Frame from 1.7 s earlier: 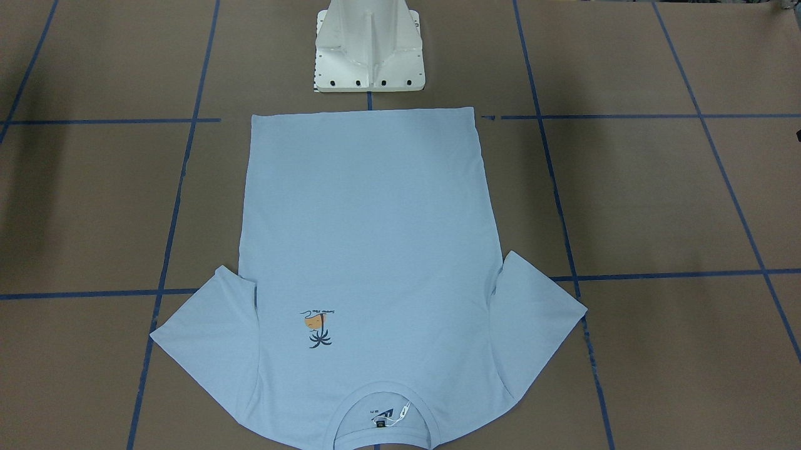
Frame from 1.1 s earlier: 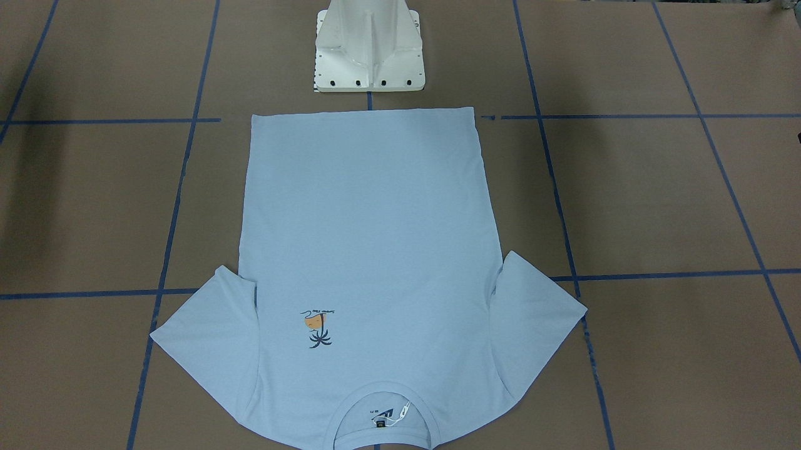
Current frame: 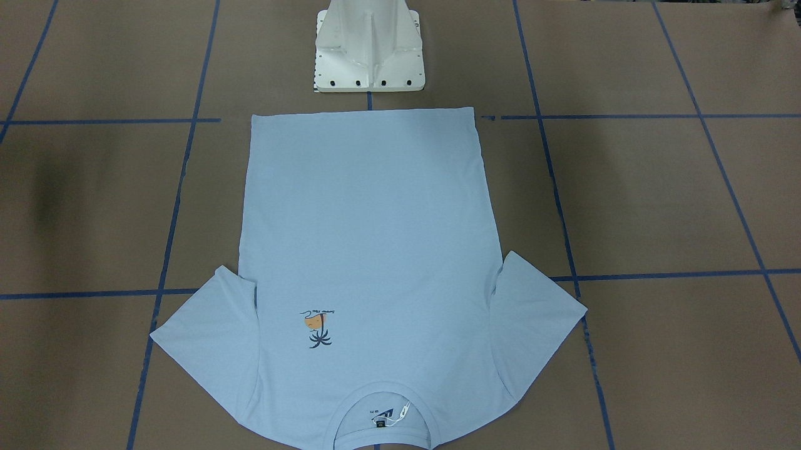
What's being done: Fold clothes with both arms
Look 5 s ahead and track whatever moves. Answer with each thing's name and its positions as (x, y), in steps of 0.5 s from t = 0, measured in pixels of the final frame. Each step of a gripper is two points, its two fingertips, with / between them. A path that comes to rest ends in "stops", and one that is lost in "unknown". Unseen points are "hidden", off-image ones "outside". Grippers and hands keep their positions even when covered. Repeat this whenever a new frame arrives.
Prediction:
robot's right gripper: outside (60, 330)/(1, 340) (171, 350)/(129, 354) (182, 347)/(144, 350) (184, 344)/(146, 346) (191, 341)/(158, 343) (177, 341)/(172, 341) (167, 332)/(167, 332) (174, 332)/(163, 333) (177, 331)/(149, 333) (173, 334)/(150, 335)

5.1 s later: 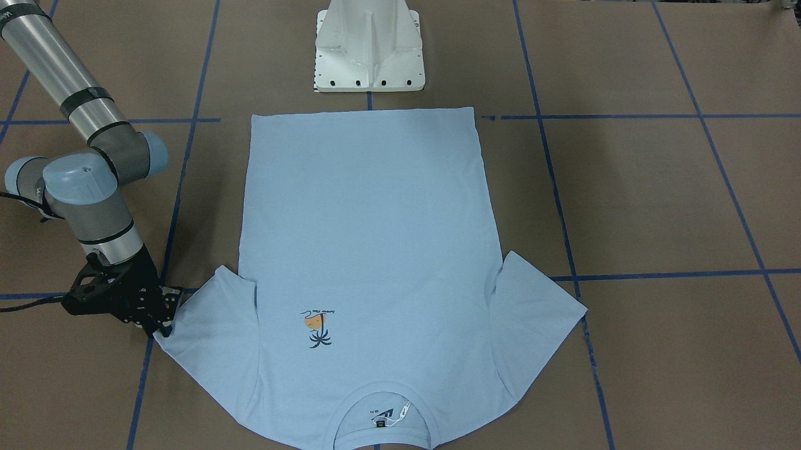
robot's left gripper: outside outside outside outside outside outside (757, 249)/(695, 226) (656, 295)/(609, 288) (620, 329)/(587, 327) (595, 326)/(571, 324) (596, 324)/(573, 323)
robot's right gripper: (172, 335)/(152, 336) (163, 339)/(162, 339) (223, 330)/(223, 330) (287, 326)/(286, 326) (308, 314)/(306, 314) (340, 317)/(296, 314) (241, 333)/(173, 336) (53, 331)/outside (28, 327)/outside stops

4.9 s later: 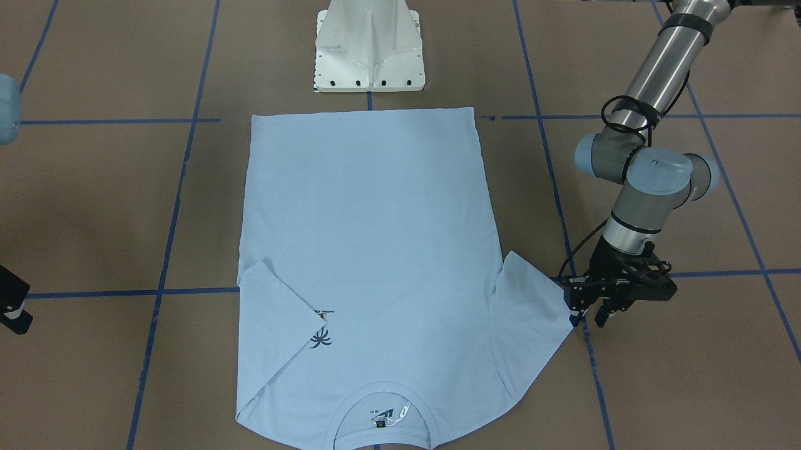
robot's left gripper: (596, 325)/(572, 324) (594, 322)/(570, 321) (592, 318)/(568, 317) (586, 315)/(563, 314) (569, 313)/(564, 313) (545, 307)/(544, 307) (481, 297)/(480, 297) (460, 311)/(459, 311) (459, 320)/(447, 322) (473, 277)/(430, 274) (474, 176)/(430, 165)
robot's right gripper: (25, 328)/outside (24, 327)/outside (23, 326)/outside (22, 326)/outside (22, 325)/outside (24, 324)/outside (30, 317)/outside (36, 316)/outside (47, 313)/outside (109, 267)/(46, 276) (208, 165)/(161, 167)

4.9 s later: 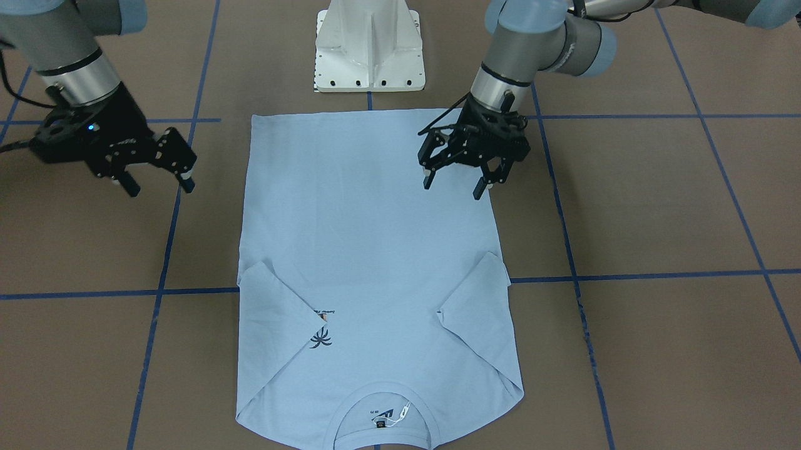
robot's left gripper: (473, 201)/(427, 192) (472, 122)/(434, 114) (460, 89)/(435, 88) (466, 96)/(444, 97) (474, 108)/(453, 109) (478, 114)/(456, 115) (476, 116)/(456, 117) (472, 116)/(452, 117) (471, 116)/(454, 117) (463, 117)/(463, 117) (459, 115)/(458, 115)
robot's right gripper: (189, 193)/(138, 197) (241, 113)/(201, 114) (252, 85)/(219, 89) (255, 83)/(221, 88) (255, 84)/(221, 89) (254, 85)/(220, 90) (254, 87)/(219, 92) (254, 87)/(219, 92) (254, 87)/(219, 92) (255, 91)/(221, 95) (258, 105)/(229, 107)

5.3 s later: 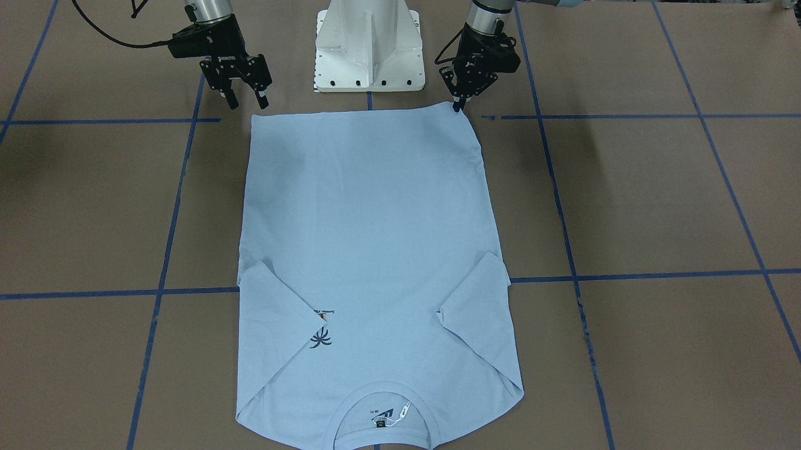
light blue T-shirt: (373, 280) (373, 280) (373, 280) (373, 280) (373, 280) (373, 280) (373, 280) (373, 278) (364, 235) (360, 218) (362, 241)
robot's left gripper: (456, 112)/(456, 112) (456, 111)/(455, 111) (456, 111)/(455, 111) (456, 112)/(456, 112) (457, 113)/(456, 113) (458, 114)/(457, 113) (457, 114)/(457, 114) (458, 113)/(457, 113) (452, 64)/(451, 64) (444, 30)/(443, 30) (470, 123)/(469, 122)
robot's right gripper: (264, 110)/(237, 110) (269, 116)/(244, 114) (267, 120)/(243, 118) (275, 123)/(256, 121) (272, 125)/(253, 122) (269, 125)/(250, 123) (265, 126)/(252, 125) (256, 121)/(255, 121) (250, 62)/(249, 62) (250, 43)/(249, 43) (253, 128)/(252, 128)

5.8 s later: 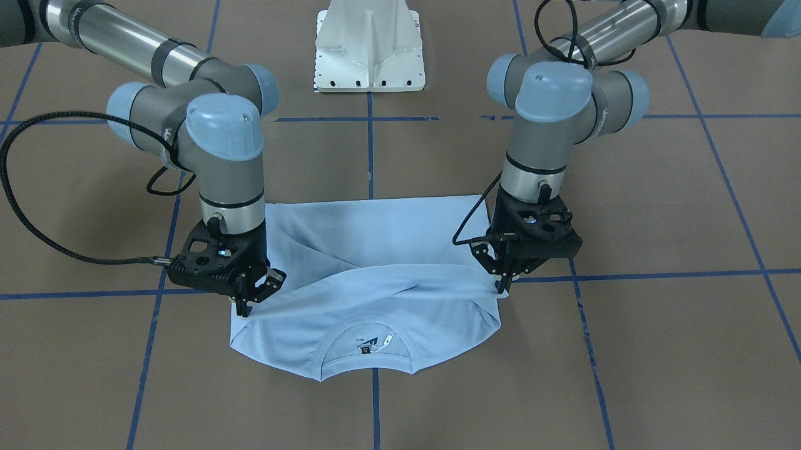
light blue T-shirt: (365, 281) (366, 282) (367, 283) (368, 284) (368, 284) (368, 284) (368, 284) (368, 284) (398, 293) (460, 312) (506, 326)
robot's left gripper: (503, 289)/(502, 289) (512, 328)/(511, 328) (507, 326)/(506, 326) (515, 321)/(494, 320) (511, 242)/(465, 233) (495, 215)/(464, 211) (496, 214)/(468, 211) (478, 211)/(475, 210) (502, 222)/(501, 222) (627, 327)/(626, 327) (650, 405)/(649, 405)
robot's right gripper: (246, 313)/(245, 313) (238, 340)/(236, 340) (234, 345)/(233, 345) (242, 345)/(225, 341) (256, 328)/(203, 324) (256, 325)/(201, 321) (255, 324)/(201, 321) (254, 325)/(199, 321) (255, 324)/(200, 320) (255, 325)/(201, 320) (261, 324)/(206, 319)

